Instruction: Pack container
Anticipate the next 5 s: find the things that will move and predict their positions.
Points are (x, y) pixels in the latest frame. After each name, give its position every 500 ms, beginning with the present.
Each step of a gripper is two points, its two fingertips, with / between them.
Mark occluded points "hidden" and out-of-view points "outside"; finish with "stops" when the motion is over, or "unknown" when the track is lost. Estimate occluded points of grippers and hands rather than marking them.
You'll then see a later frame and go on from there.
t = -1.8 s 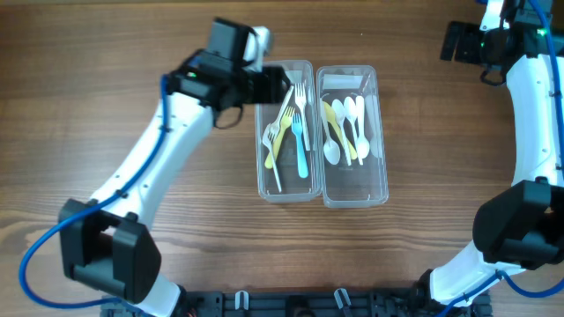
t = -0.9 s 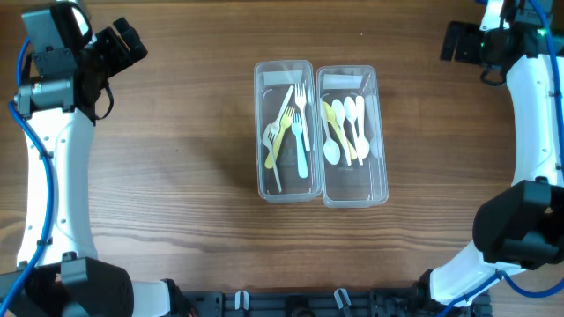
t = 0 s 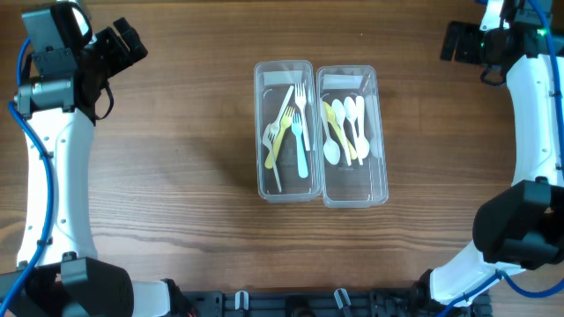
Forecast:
robot's right gripper: (446, 43)/(493, 49) (456, 35)/(505, 42) outside (442, 129)/(503, 126) (416, 156)/(470, 151) (398, 165)/(448, 155) (405, 161)/(456, 157) (413, 159)/(463, 159) stops

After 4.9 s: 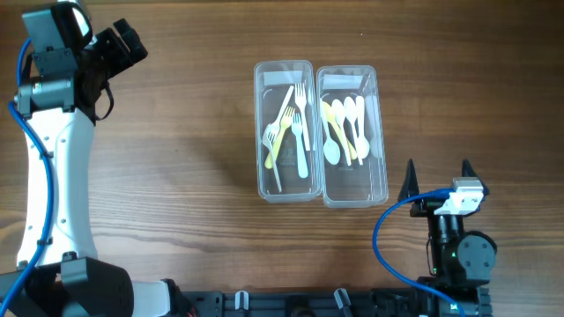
robot's left gripper: (94, 59)/(136, 36) (67, 33)/(116, 13) (77, 100)/(137, 91) (123, 145)/(173, 141) (137, 160)/(185, 160) (147, 163)/(193, 164) (147, 167)/(192, 167) stops

